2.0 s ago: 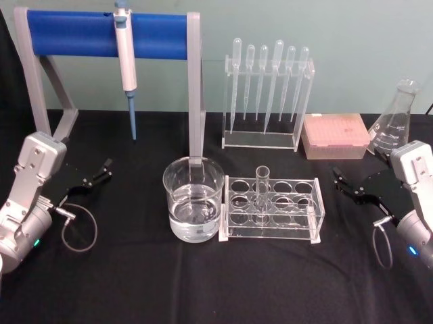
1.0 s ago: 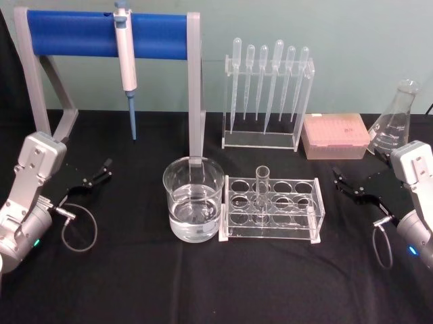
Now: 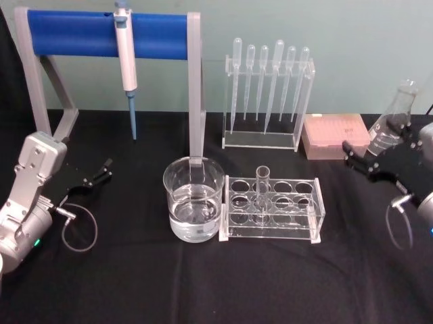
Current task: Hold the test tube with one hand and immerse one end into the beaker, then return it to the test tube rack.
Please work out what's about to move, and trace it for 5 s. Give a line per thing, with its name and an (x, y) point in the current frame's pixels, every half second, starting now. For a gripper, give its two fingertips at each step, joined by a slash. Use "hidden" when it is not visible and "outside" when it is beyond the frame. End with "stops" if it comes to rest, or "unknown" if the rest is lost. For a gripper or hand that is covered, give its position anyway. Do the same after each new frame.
glass test tube: (262, 196) (262, 196) (262, 196) (262, 196) (262, 196) (262, 196) (262, 195) (263, 193) (268, 181) (274, 166) (275, 144)
robot's right gripper: (345, 148)/(387, 125) (332, 168)/(368, 136) (300, 214)/(323, 173) (273, 218)/(290, 178) (256, 213)/(273, 174) (250, 208)/(267, 170) (251, 205)/(265, 174) (256, 195)/(262, 182) (258, 193)/(262, 183) (270, 164)/(275, 155) (271, 137)/(277, 127)

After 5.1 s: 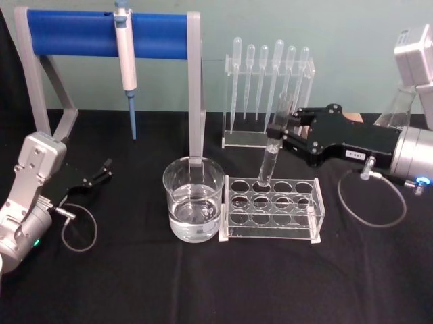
glass test tube: (275, 140) (277, 124) stops
robot's right gripper: (271, 133)/(277, 123) (273, 117)/(278, 107) (271, 114)/(277, 104) stops

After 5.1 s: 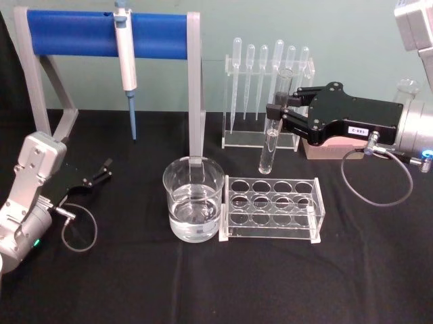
glass test tube: (275, 122) (275, 122) (275, 122) (275, 122) (275, 122) (275, 122) (275, 122) (256, 114) (219, 116) (201, 134) (199, 152)
robot's right gripper: (271, 114)/(277, 104) (271, 114)/(277, 104) (271, 114)/(277, 104) (271, 114)/(277, 104) (271, 114)/(277, 104) (271, 114)/(277, 104) (271, 114)/(277, 104) (252, 107)/(257, 97) (212, 107)/(217, 97) (192, 127)/(197, 117) (193, 152)/(198, 142)

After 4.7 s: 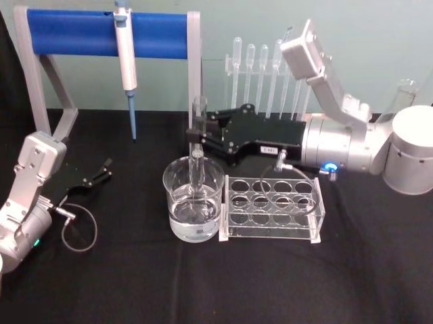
glass test tube: (198, 144) (199, 158) (199, 172) (200, 180) stops
robot's right gripper: (192, 138)/(197, 128) (191, 162)/(196, 152) (193, 172)/(199, 163) (194, 177)/(199, 168) stops

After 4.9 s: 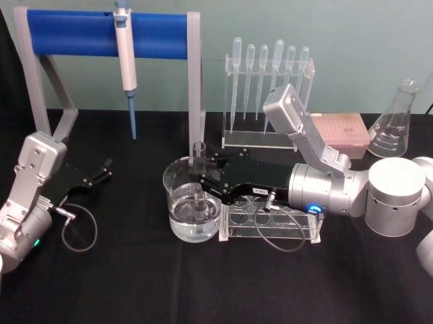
glass test tube: (200, 181) (200, 181) (200, 181) (200, 181) (200, 181) (200, 181) (200, 181) (200, 181) (199, 173) (200, 154) (201, 126)
robot's right gripper: (193, 177)/(199, 168) (193, 177)/(199, 168) (193, 177)/(199, 168) (193, 177)/(199, 168) (193, 177)/(199, 168) (193, 177)/(199, 168) (193, 177)/(199, 168) (193, 177)/(199, 168) (194, 171)/(199, 162) (191, 151)/(196, 141) (195, 122)/(201, 111)

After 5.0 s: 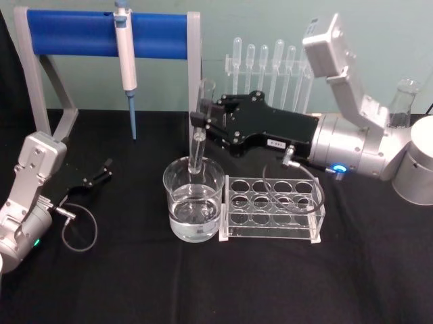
glass test tube: (201, 126) (210, 125) (218, 125) (240, 130) (270, 144) (277, 156) (276, 164) (275, 170) (273, 176) (271, 181) (271, 184)
robot's right gripper: (195, 122)/(201, 111) (202, 112)/(208, 102) (204, 115)/(210, 104) (236, 121)/(242, 109) (269, 142)/(276, 131) (274, 151)/(281, 141) (272, 159)/(279, 149) (271, 164)/(278, 155) (269, 170)/(275, 162) (267, 176)/(274, 167) (266, 179)/(273, 171)

